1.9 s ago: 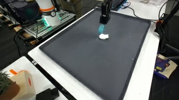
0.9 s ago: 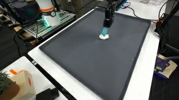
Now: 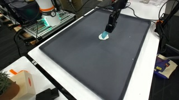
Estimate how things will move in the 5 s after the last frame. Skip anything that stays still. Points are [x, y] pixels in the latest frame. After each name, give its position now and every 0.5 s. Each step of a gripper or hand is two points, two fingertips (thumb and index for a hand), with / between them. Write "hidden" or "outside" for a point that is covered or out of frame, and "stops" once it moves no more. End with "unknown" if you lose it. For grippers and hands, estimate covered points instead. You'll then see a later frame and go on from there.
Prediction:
teal spatula: [105, 34] [103, 29] [92, 11] [88, 7] [85, 3] hidden hidden hidden hidden hidden hidden
human hand: outside outside [86, 1]/[88, 2] [87, 4]/[87, 7] [87, 6]/[86, 11] [80, 2]/[79, 5] [67, 0]/[69, 1] outside outside outside outside
gripper: [110, 29]/[112, 26] [107, 22]/[109, 19] [94, 3]/[96, 0] outside outside outside [85, 4]/outside [92, 11]/[96, 6] [95, 15]/[100, 9] [98, 23]/[103, 17] [96, 28]/[102, 22]

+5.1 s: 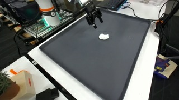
gripper: [97, 28]/[102, 22] [100, 29]/[104, 23] [101, 31]/[105, 25] [101, 31]/[106, 25] [101, 31]/[106, 25] [103, 30]/[107, 24] [103, 30]/[108, 24] [104, 29]/[109, 23] [105, 28]/[110, 22] [106, 27]/[111, 21] [107, 24]/[112, 18]

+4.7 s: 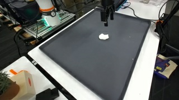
gripper: [107, 26]/[112, 20] [107, 23]/[112, 18] [109, 21]/[114, 16] [112, 22]/[118, 16] [116, 22]/[121, 17] [118, 23]/[123, 18] [121, 22]/[126, 17] [125, 21]/[129, 16] [126, 21]/[131, 15] [118, 21]/[124, 16] [114, 19]/[120, 14]

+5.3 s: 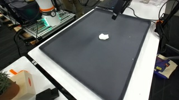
gripper: [113, 19]/[120, 14] [112, 20]/[120, 14] [113, 30]/[120, 23] [110, 34]/[117, 27] [109, 35]/[117, 29] [109, 35]/[116, 30] [112, 33]/[119, 28] [112, 31]/[118, 22] [106, 24]/[116, 17] [106, 23]/[116, 17] [110, 31]/[119, 24]

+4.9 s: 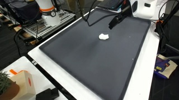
gripper: [110, 29]/[119, 22] [101, 29]/[111, 22] [88, 22]/[99, 15] [86, 20]/[97, 14] [86, 21]/[96, 14] [78, 15]/[87, 10] [79, 16]/[88, 11] [78, 15]/[85, 8] [79, 7]/outside [77, 3]/outside [78, 3]/outside

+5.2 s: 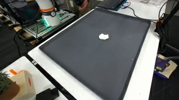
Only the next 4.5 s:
teal spatula: [79, 6] [80, 5] [81, 6] [82, 6] [85, 7] [89, 7] [93, 7] [96, 9] [97, 11] [99, 23]
gripper: [78, 3]/outside [80, 2]/outside [80, 2]/outside [80, 2]/outside [85, 1]/outside outside outside outside [101, 0]/outside [103, 18]/[99, 13]

